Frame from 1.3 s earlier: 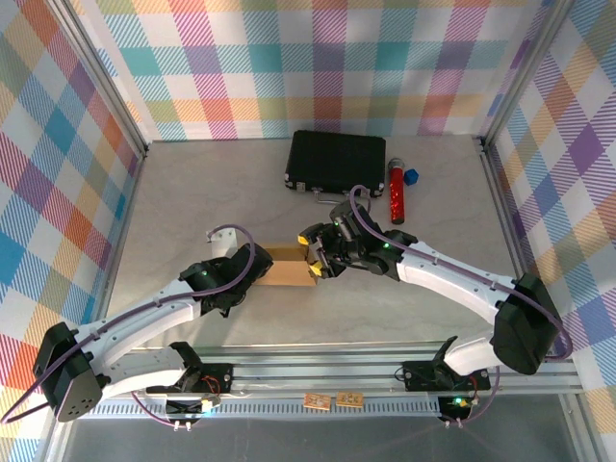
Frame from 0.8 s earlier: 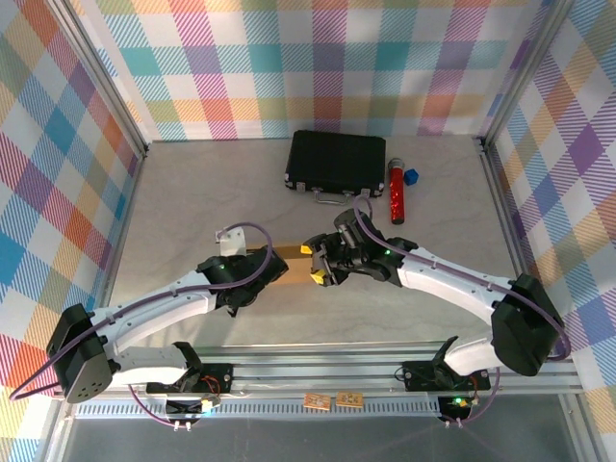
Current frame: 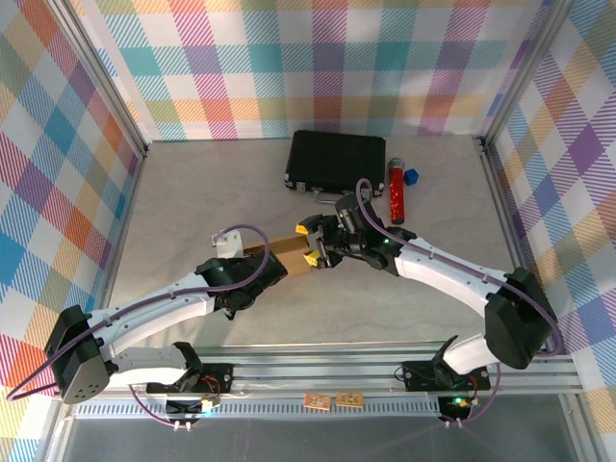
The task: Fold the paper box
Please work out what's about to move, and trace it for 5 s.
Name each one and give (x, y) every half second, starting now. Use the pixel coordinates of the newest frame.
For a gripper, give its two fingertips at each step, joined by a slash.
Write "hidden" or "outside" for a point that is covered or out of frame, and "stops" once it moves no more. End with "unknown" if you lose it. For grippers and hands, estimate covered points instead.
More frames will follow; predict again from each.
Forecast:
robot's left gripper: (227, 259)/(227, 259) (227, 259)/(227, 259) (227, 259)/(227, 259) (226, 259)/(226, 259) (226, 260)/(227, 260) (216, 262)/(237, 256) (206, 261)/(222, 239) (223, 267)/(230, 248) (225, 266)/(228, 256) (226, 263)/(226, 262) (218, 271)/(218, 249)

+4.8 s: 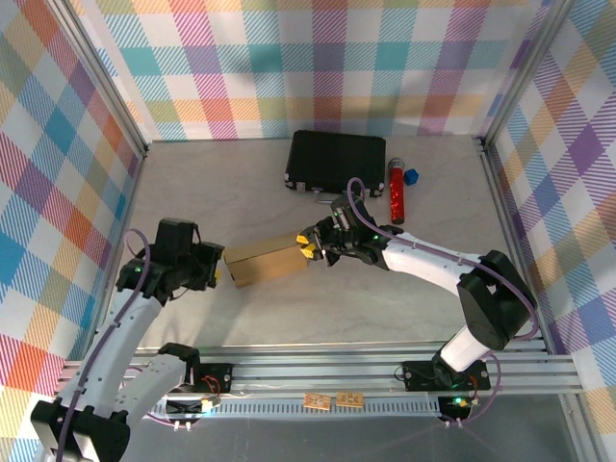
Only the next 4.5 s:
brown cardboard box: (267, 260) (267, 259) (267, 259) (264, 258) (265, 244) stops
robot's left gripper: (218, 271)/(221, 255) (230, 275)/(226, 248) (243, 271)/(240, 247) (240, 268)/(238, 255) (238, 254)/(237, 242) (232, 294)/(241, 261) (167, 256)/(197, 229) (163, 275)/(198, 262) (182, 241)/(213, 232) (190, 231)/(222, 226)
robot's right gripper: (299, 242)/(302, 249) (299, 242)/(302, 248) (300, 243)/(301, 247) (300, 244)/(306, 258) (344, 217)/(353, 236) (361, 224)/(381, 252) (435, 224)/(473, 240) (416, 253)/(451, 254) (408, 230)/(440, 231) (411, 221)/(444, 224)

